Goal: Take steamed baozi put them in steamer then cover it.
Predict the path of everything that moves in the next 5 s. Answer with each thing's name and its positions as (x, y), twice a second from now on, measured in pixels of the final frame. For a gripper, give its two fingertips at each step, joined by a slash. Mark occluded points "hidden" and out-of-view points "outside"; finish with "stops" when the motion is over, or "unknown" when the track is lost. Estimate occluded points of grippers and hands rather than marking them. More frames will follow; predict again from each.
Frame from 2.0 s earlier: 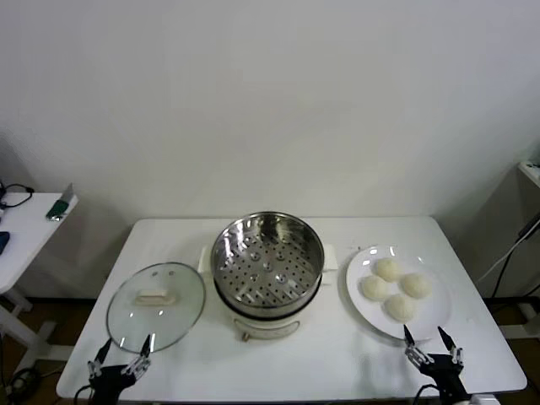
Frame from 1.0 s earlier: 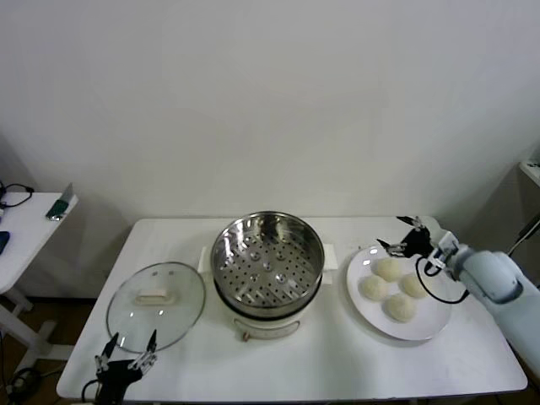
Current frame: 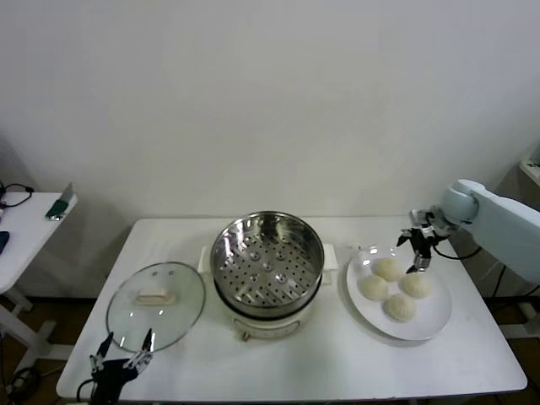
white baozi: (387, 269) (387, 269) (386, 268) (386, 251) (335, 197) (278, 223) (267, 240) stops
right gripper: (406, 273)/(397, 246) (398, 276)/(391, 251) (391, 279)/(386, 256) (390, 262)/(382, 240) (346, 205)/(326, 185) (294, 223)/(265, 213) (282, 238)/(253, 228) (294, 237)/(258, 225) (337, 230)/(306, 211) (386, 271)/(369, 242) (390, 295)/(380, 265)

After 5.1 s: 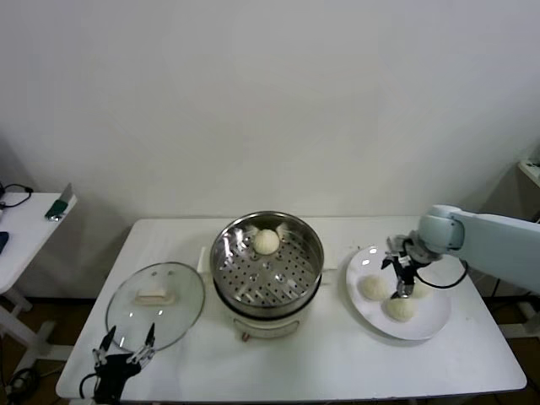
white baozi: (374, 288) (374, 288) (372, 283) (357, 253) (280, 223) (253, 231) (244, 252) (238, 266) stops
right gripper: (391, 298)/(381, 268) (380, 301)/(374, 274) (374, 294)/(370, 271) (360, 263)/(355, 240) (285, 234)/(280, 209) (258, 243)/(252, 217) (249, 266)/(241, 240) (270, 280)/(260, 252) (351, 274)/(339, 243) (393, 284)/(383, 252) (403, 309)/(394, 278)

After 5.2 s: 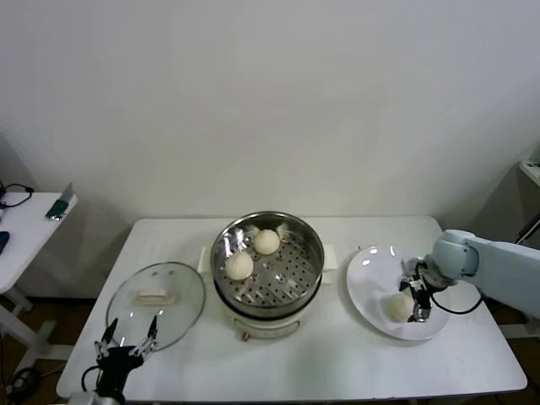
white baozi: (400, 307) (395, 288) (375, 262) (306, 232) (272, 279) (267, 296) stops
left gripper: (117, 317)/(156, 315) (118, 317)/(157, 314) (117, 317)/(156, 314) (113, 318)/(152, 315) (111, 322)/(151, 318) (112, 322)/(152, 319) (113, 320)/(152, 317) (115, 317)/(154, 314) (116, 318)/(155, 315) (115, 324)/(154, 321) (113, 327)/(153, 325)
right gripper: (408, 321)/(400, 289) (400, 300)/(391, 273) (381, 273)/(369, 249) (319, 239)/(295, 220) (285, 281)/(257, 270) (283, 297)/(252, 284) (293, 282)/(255, 262) (346, 242)/(317, 215) (408, 259)/(390, 230) (424, 286)/(412, 257) (422, 289)/(412, 263)

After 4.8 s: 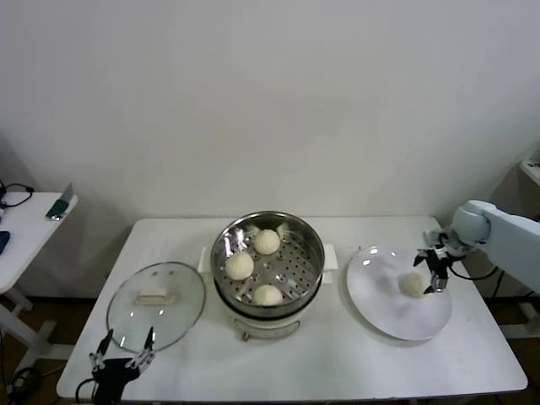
white baozi: (415, 285) (413, 276) (411, 266) (360, 213) (307, 234) (299, 255) (298, 260) stops
left gripper: (113, 328)/(153, 326) (114, 326)/(153, 324) (115, 324)/(154, 322) (118, 322)/(158, 320) (116, 321)/(156, 320) (113, 322)/(153, 320) (114, 319)/(155, 318) (117, 315)/(157, 314) (119, 311)/(159, 310) (117, 303)/(157, 303) (106, 302)/(149, 298)
right gripper: (424, 293)/(413, 265) (419, 284)/(410, 259) (414, 275)/(407, 253) (364, 223)/(359, 200) (312, 244)/(306, 219) (304, 265)/(299, 241) (301, 248)/(302, 224) (298, 222)/(305, 198) (294, 197)/(309, 171) (347, 199)/(371, 182) (392, 251)/(421, 242)

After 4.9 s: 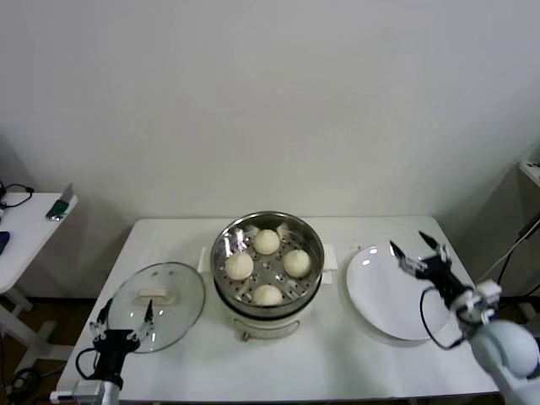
glass lid with white handle: (156, 307) (156, 307) (156, 307) (156, 307) (156, 307) (145, 296) (134, 285) (123, 274) (161, 261) (198, 247) (242, 251)
left gripper: (111, 298)/(152, 299) (85, 316)/(138, 296) (133, 294)/(154, 312) (144, 278)/(156, 298) (141, 272)/(148, 295) (132, 263)/(137, 284) (122, 255)/(125, 272) (113, 246)/(114, 260) (150, 230)/(151, 245) (187, 214)/(189, 230) (231, 218)/(232, 234)
right gripper: (390, 240)/(418, 230) (400, 292)/(431, 288) (401, 306)/(433, 304) (402, 313)/(435, 311) (404, 317)/(437, 316) (404, 318)/(437, 316) (403, 318)/(436, 316) (402, 318)/(435, 316) (401, 315)/(433, 312) (399, 311)/(431, 308) (400, 308)/(433, 305)

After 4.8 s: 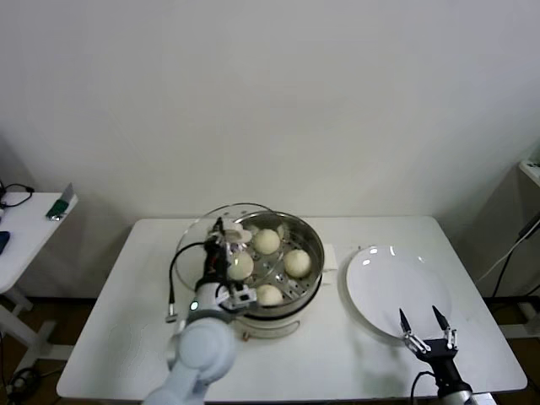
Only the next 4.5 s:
glass lid with white handle: (231, 250) (257, 253) (271, 256) stops
left gripper: (220, 217)/(221, 233) (248, 220)/(248, 236) (264, 222)/(265, 239) (264, 224)/(265, 241) (262, 224)/(265, 242) (258, 221)/(264, 243) (219, 224)/(238, 245) (157, 240)/(193, 255) (124, 280)/(163, 284) (127, 304)/(165, 305)
right gripper: (400, 308)/(432, 305) (401, 308)/(434, 305) (402, 308)/(435, 306) (403, 308)/(436, 306) (405, 307)/(438, 306) (409, 306)/(442, 307) (412, 306)/(445, 308) stops

